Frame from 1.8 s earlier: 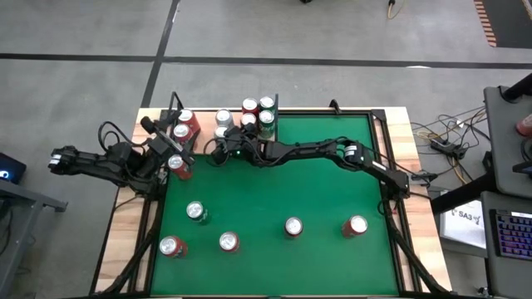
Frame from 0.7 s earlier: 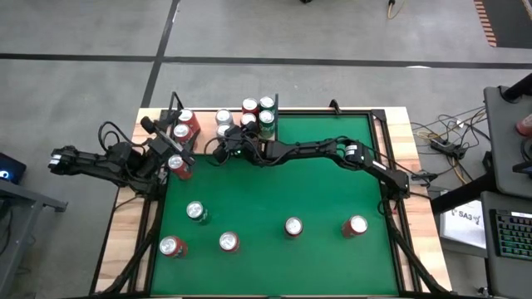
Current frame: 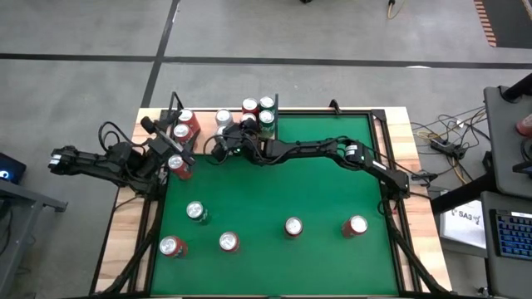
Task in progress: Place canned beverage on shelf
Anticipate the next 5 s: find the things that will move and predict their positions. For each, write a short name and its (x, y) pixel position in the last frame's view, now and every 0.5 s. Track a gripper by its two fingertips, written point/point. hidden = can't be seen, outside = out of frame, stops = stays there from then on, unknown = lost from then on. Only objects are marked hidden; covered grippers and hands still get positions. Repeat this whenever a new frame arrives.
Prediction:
robot's left gripper: (183, 113)/(199, 128) (183, 113)/(200, 129) (183, 113)/(200, 129) (183, 113)/(200, 129) (183, 113)/(200, 129) (184, 114)/(200, 129) (184, 114)/(200, 129) (184, 114)/(200, 129) (184, 114)/(200, 129) (193, 121)/(206, 139) (216, 144)/(221, 166)
robot's right gripper: (215, 135)/(230, 123) (216, 135)/(229, 119) (231, 145)/(234, 138) (231, 140)/(231, 140) (230, 139)/(230, 139) (229, 138)/(229, 138) (224, 118)/(224, 118) (219, 112)/(219, 112) (221, 113)/(221, 113) (234, 118)/(234, 118) (251, 144)/(251, 144)

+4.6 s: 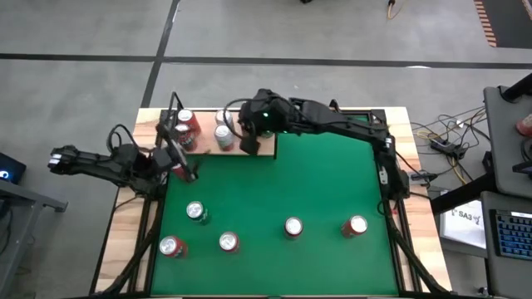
robot's left gripper: (199, 129)/(210, 149) (221, 147)/(225, 169) (231, 157)/(233, 179) (235, 157)/(236, 178) (251, 166)/(253, 188) (229, 176)/(231, 196) (205, 192)/(208, 211) (201, 197)/(204, 217) (196, 197)/(200, 219) (191, 198)/(195, 218) (193, 200)/(198, 220)
robot's right gripper: (239, 121)/(239, 121) (252, 150)/(252, 150) (262, 161)/(262, 161) (273, 163)/(273, 163) (277, 163)/(277, 163) stops

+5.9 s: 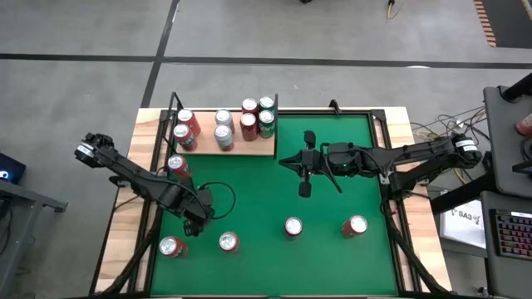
robot's left gripper: (194, 201)/(197, 217) (209, 192)/(212, 209) (228, 174)/(227, 192) (245, 149)/(241, 166) (251, 132)/(250, 148) (254, 132)/(253, 147) (258, 130)/(257, 145) (261, 128)/(260, 144) stops
robot's right gripper: (278, 162)/(278, 162) (283, 163)/(283, 163) (287, 167)/(287, 167) (289, 169)/(289, 169) (291, 170)/(291, 170) (293, 168)/(293, 168) stops

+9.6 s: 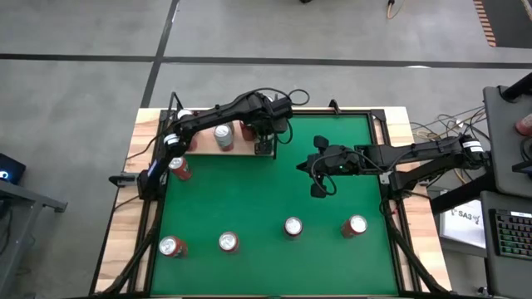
robot's left gripper: (264, 125)/(265, 144) (260, 116)/(262, 136) (262, 112)/(265, 134) (253, 131)/(257, 153) (244, 136)/(249, 157) (245, 141)/(251, 158) (257, 149)/(258, 150) (260, 146)/(260, 146) (259, 143)/(259, 143) stops
robot's right gripper: (296, 168)/(296, 168) (295, 168)/(295, 168) (291, 165)/(291, 165) (287, 162)/(287, 162) (281, 155)/(281, 155) (278, 147)/(278, 147) (287, 135)/(287, 135) (285, 134)/(285, 134) (277, 133)/(277, 133) stops

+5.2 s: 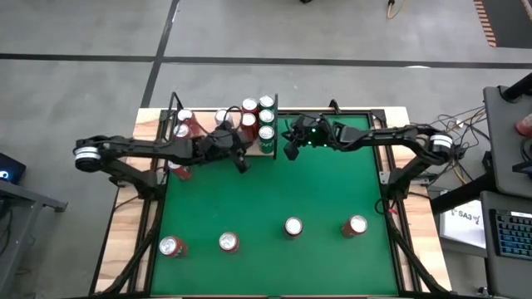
robot's left gripper: (253, 142)/(253, 142) (243, 153)/(243, 153) (233, 179)/(233, 179) (222, 219)/(222, 219) (224, 231)/(223, 235) (231, 223)/(229, 244) (230, 229)/(228, 252) (232, 232)/(230, 255) (233, 231)/(232, 254) (235, 236)/(234, 256) (229, 234)/(227, 253)
robot's right gripper: (281, 134)/(281, 134) (284, 139)/(284, 139) (282, 152)/(282, 152) (282, 153)/(282, 153) (282, 153)/(282, 153) (283, 155)/(283, 155) (285, 157)/(285, 157) (284, 162)/(284, 162) (284, 168)/(284, 168) stops

